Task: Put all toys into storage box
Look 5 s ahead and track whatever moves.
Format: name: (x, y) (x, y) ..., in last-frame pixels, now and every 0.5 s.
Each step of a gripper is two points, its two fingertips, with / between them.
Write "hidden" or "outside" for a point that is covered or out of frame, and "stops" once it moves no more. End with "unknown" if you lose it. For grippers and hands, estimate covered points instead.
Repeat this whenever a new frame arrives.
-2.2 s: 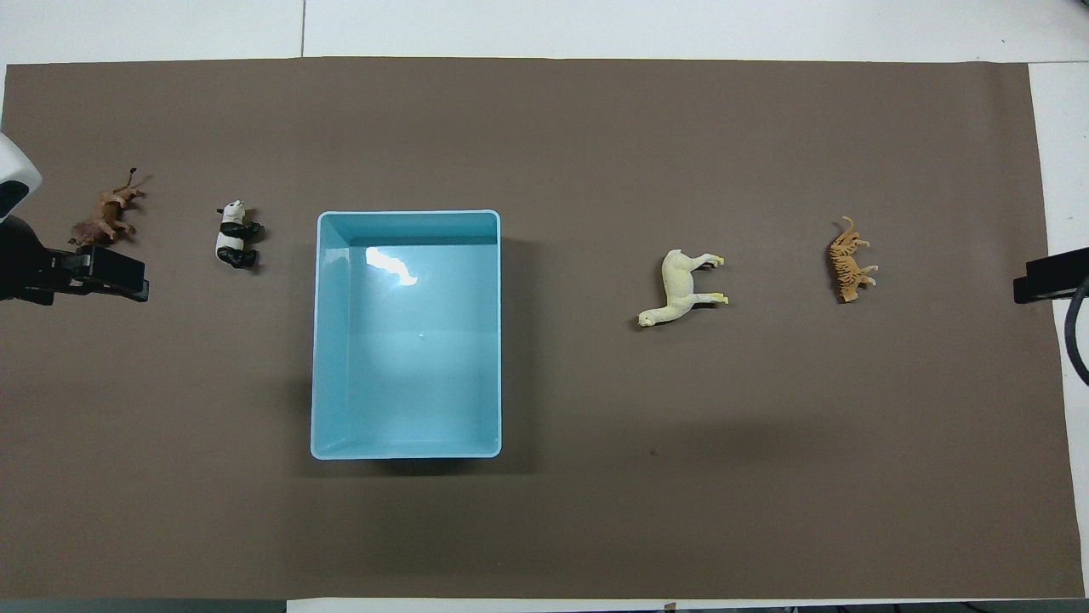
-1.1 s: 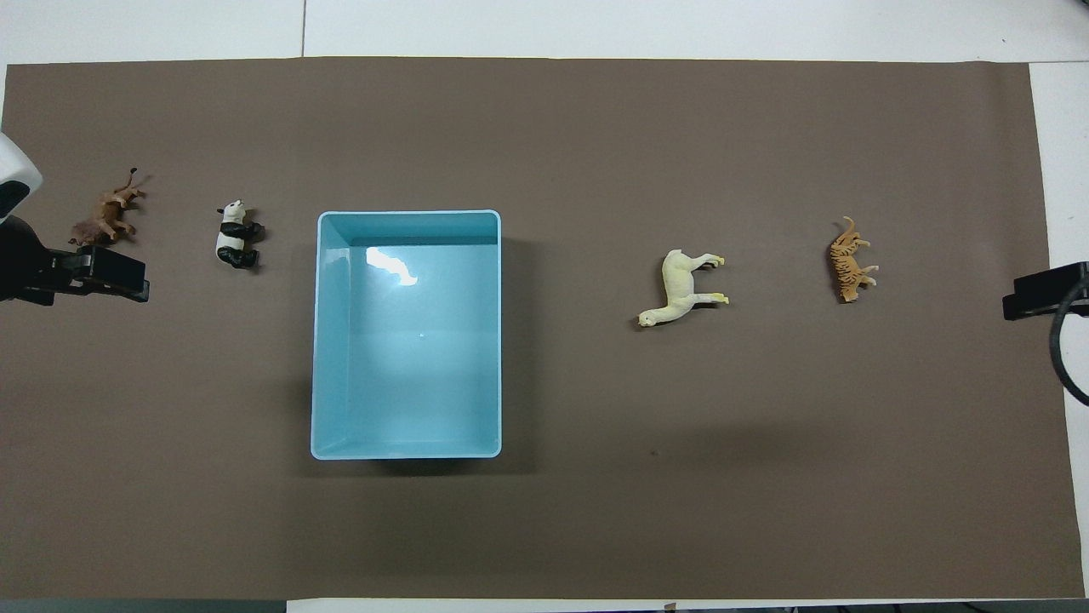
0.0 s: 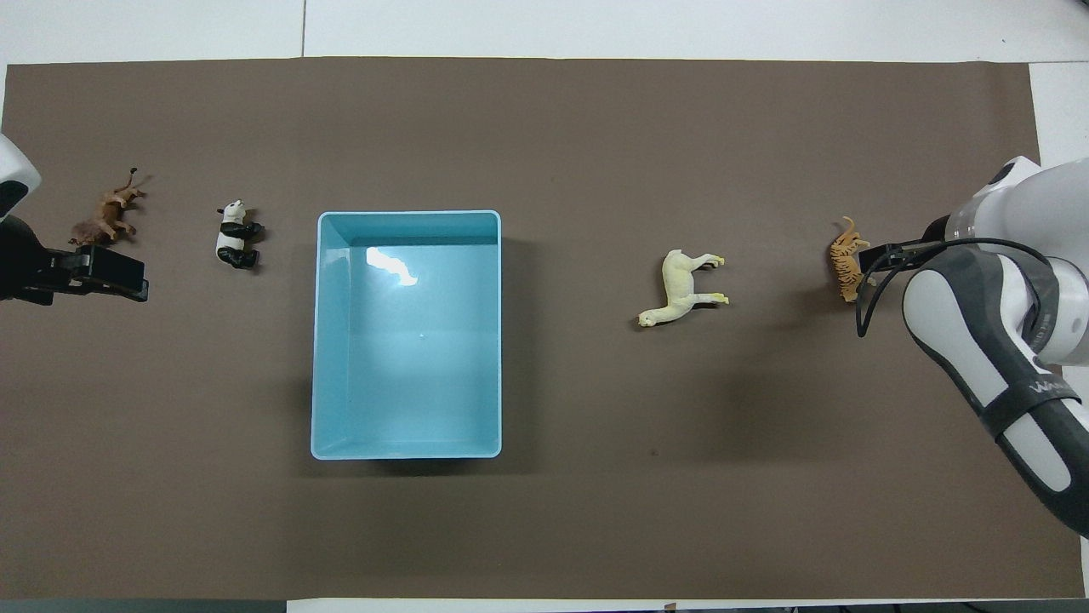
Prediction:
toy panda: (237, 235) (237, 235) (237, 235) (237, 235) (237, 235) (219, 224) (248, 234) (390, 301) (441, 337) (441, 337) hidden
orange toy tiger: (849, 262) (849, 262) (849, 262) (852, 262) (857, 261) (925, 232) (980, 213) (972, 224) (866, 236) (679, 261) hidden
robot's left gripper: (137, 289)/(47, 294) (139, 265)/(54, 265) (204, 241)/(142, 246) (247, 230)/(190, 238) (259, 237)/(208, 244) (247, 241)/(223, 245) (238, 228)/(210, 236) (402, 310)/(376, 319) (390, 289)/(321, 311) (146, 238)/(68, 245) (100, 196)/(28, 201)
robot's right gripper: (928, 258)/(865, 265) (892, 254)/(834, 264) (885, 259)/(827, 268) (870, 262)/(831, 267) (860, 260)/(840, 262) (911, 222)/(888, 225) (988, 208)/(960, 212) (976, 219)/(946, 222) (888, 230)/(857, 228) (649, 261)/(618, 253) (452, 296)/(424, 290)

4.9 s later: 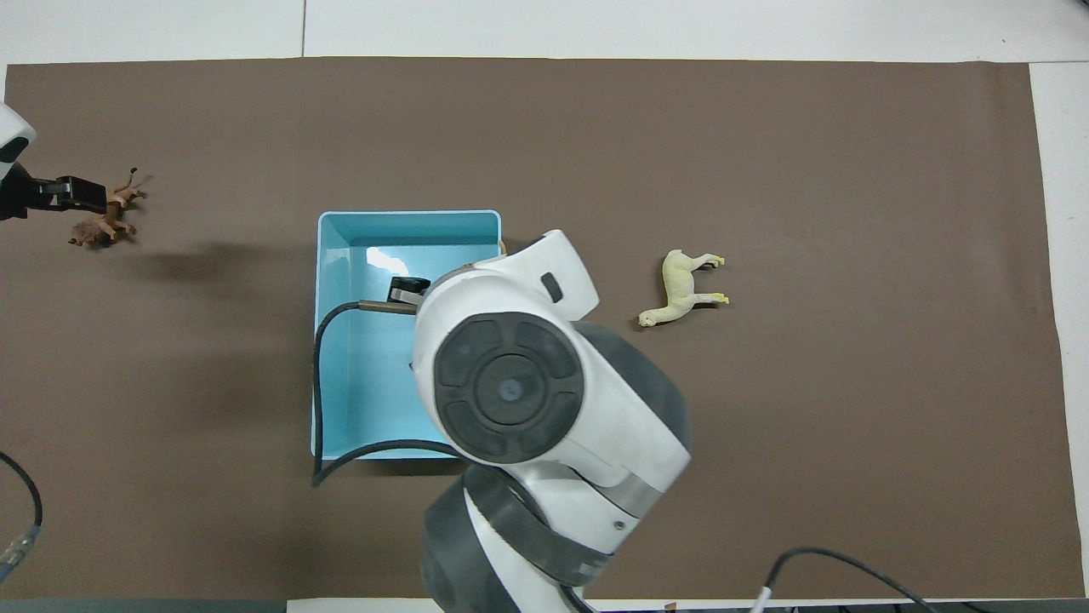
brown toy lion: (107, 215) (107, 215) (107, 215) (107, 215) (131, 208) (174, 208) (332, 281) (388, 352) stops
cream toy horse: (682, 288) (682, 288) (682, 288) hidden (682, 288) (682, 288) (682, 288) (685, 287) (704, 268) (544, 243) (401, 288)
orange toy tiger: hidden (406, 286) (393, 267) (393, 267) (393, 267) (393, 267) (393, 267) (393, 266) (391, 266) (391, 266) hidden
robot's left gripper: (95, 204)/(21, 208) (120, 197)/(54, 202) (140, 206)/(77, 208) (137, 210)/(77, 208) (122, 212)/(100, 213) (185, 196)/(163, 205) (336, 264)/(313, 276) (392, 311)/(343, 339) (310, 293)/(239, 323) (180, 306)/(96, 320) (165, 307)/(80, 318)
robot's right gripper: (473, 297)/(445, 291) (421, 313)/(380, 301) (527, 298)/(451, 268) (690, 232)/(619, 218) (739, 260)/(675, 257) (707, 268)/(648, 268) (704, 268)/(646, 268) (690, 273)/(649, 272) (705, 243)/(672, 242) (565, 212)/(522, 198) (404, 258)/(363, 247)

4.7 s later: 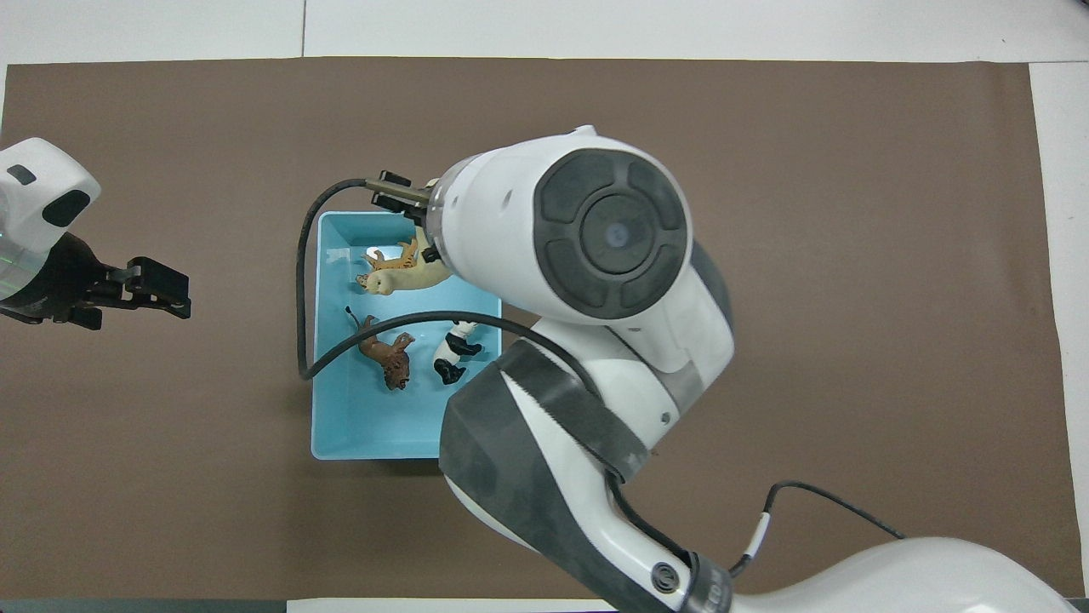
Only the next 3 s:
brown toy lion: (385, 352) (386, 354) (395, 371) stops
cream toy horse: (429, 257) (382, 309) stops
robot's left gripper: (180, 307)/(96, 319) (159, 308)/(75, 318) (162, 308)/(78, 317) (155, 290)/(70, 299) stops
robot's right gripper: (456, 221)/(412, 205) (391, 280)/(346, 266) (445, 252)/(369, 219) (683, 147)/(600, 130) (840, 133)/(756, 138) (999, 160)/(908, 178) outside/(1053, 274)

